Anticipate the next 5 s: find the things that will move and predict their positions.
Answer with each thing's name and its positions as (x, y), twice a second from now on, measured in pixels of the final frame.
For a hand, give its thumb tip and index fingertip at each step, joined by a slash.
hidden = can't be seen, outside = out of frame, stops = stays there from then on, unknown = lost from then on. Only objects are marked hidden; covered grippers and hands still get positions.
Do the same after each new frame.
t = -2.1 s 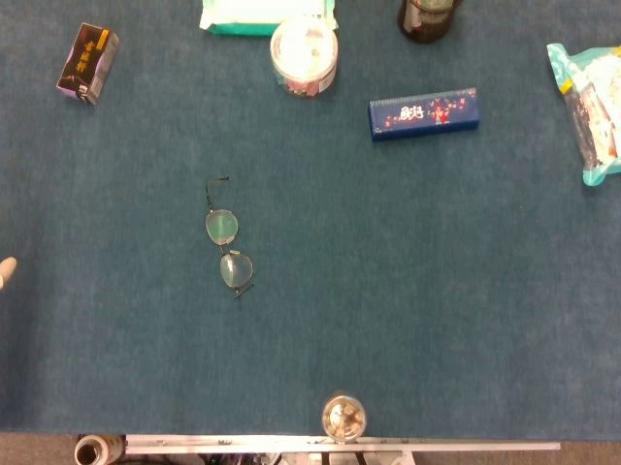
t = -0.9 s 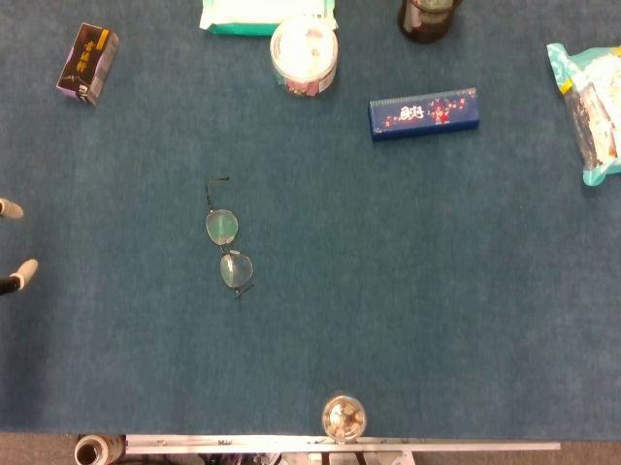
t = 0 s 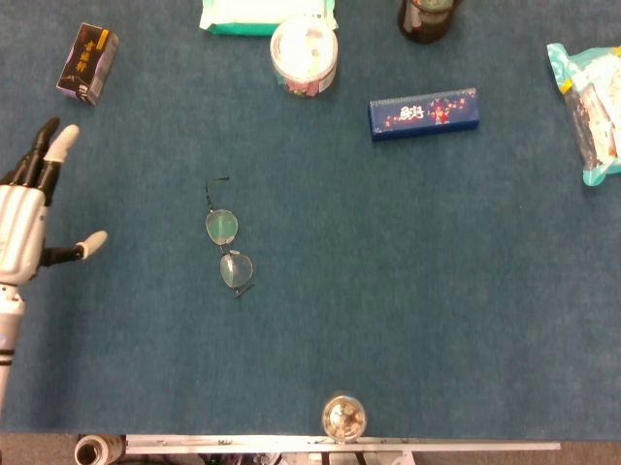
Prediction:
wire-rimmed eyeglasses: (228, 243) (228, 243) (228, 243) (228, 243) (228, 243) (228, 243) (228, 243) (228, 243) (228, 243) (216, 229) (192, 211)
five-fingered robot hand: (104, 234)/(75, 129) (154, 224)/(137, 117) (190, 217)/(181, 112) (223, 209)/(221, 108) (244, 207)/(244, 106) (252, 204)/(254, 104) (252, 201)/(252, 102) (247, 198)/(246, 100) (230, 191)/(225, 94) (203, 184)/(194, 87) (165, 175)/(146, 78)

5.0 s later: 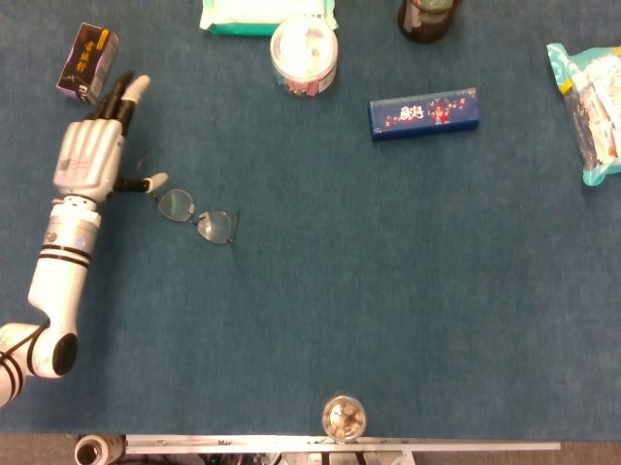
wire-rimmed eyeglasses: (192, 211) (175, 203) (166, 201) (166, 201) (166, 201) (166, 201) (170, 203) (188, 208) (195, 211) stops
five-fingered robot hand: (165, 175)/(146, 78) (134, 174)/(106, 77) (136, 174)/(106, 75) (152, 175)/(125, 71) (91, 170)/(54, 63) (68, 161)/(23, 58) (101, 149)/(62, 45) (137, 152)/(104, 45) (148, 152)/(117, 46) (151, 161)/(120, 53) (133, 155)/(99, 49)

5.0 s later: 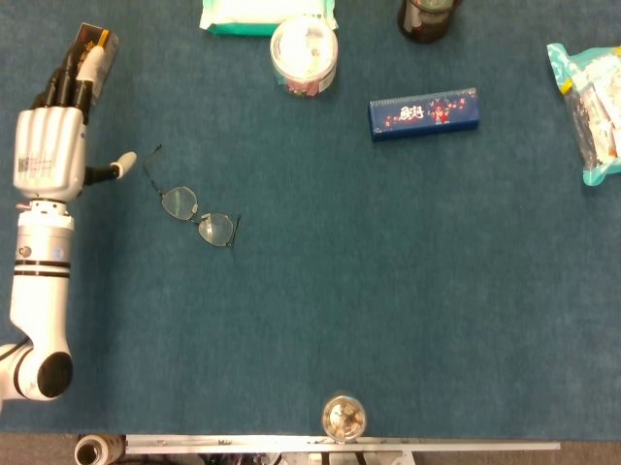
wire-rimmed eyeglasses: (196, 211) (196, 212) (201, 218) (208, 227) (210, 231) stops
five-fingered robot hand: (133, 155)/(99, 49) (143, 148)/(110, 42) (162, 154)/(134, 47) (176, 170)/(150, 63) (185, 185)/(164, 80) (195, 203)/(178, 100) (210, 220)/(199, 119) (231, 227)/(225, 128) (237, 232)/(231, 136) (238, 239)/(233, 145) (240, 242)/(237, 149)

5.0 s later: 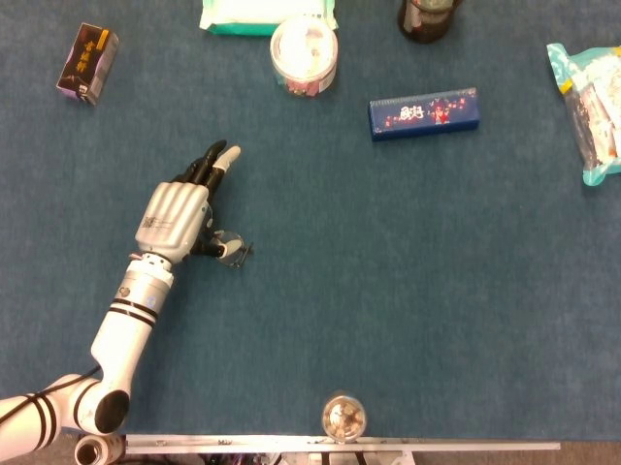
five-fingered robot hand: (240, 242)/(237, 149) (213, 221)/(202, 122) (178, 212)/(151, 105) (182, 231)/(149, 120) (224, 256)/(200, 144) (257, 264)/(242, 155) (270, 263)/(257, 154) (276, 262)/(263, 152) (286, 263)/(276, 154) (284, 258)/(273, 150) (277, 251)/(265, 145)

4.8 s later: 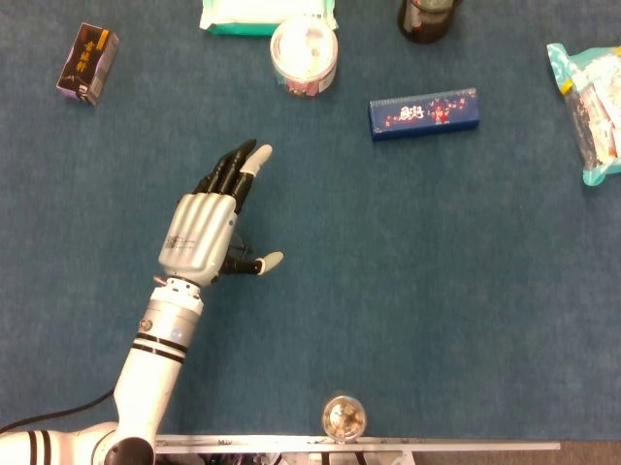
five-fingered robot hand: (280, 255)/(269, 147) (272, 246)/(259, 141) (276, 244)/(265, 139) (271, 238)/(260, 135) (264, 231)/(252, 129) (256, 225)/(244, 125) (244, 218)/(230, 122) (242, 216)/(228, 120) (239, 213)/(226, 119) (234, 211)/(224, 118) (234, 209)/(225, 116)

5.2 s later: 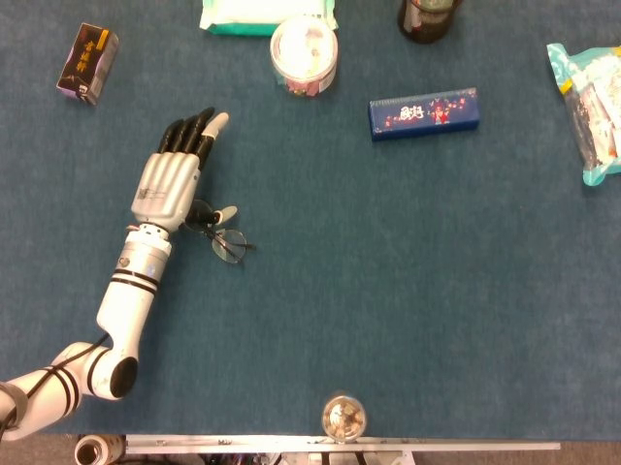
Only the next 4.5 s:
five-fingered robot hand: (235, 208)/(226, 115) (231, 210)/(223, 118) (228, 200)/(216, 102) (200, 195)/(181, 97) (198, 198)/(179, 103) (203, 201)/(185, 107) (204, 202)/(188, 108) (204, 202)/(190, 107) (137, 214)/(125, 109) (58, 254)/(49, 151)

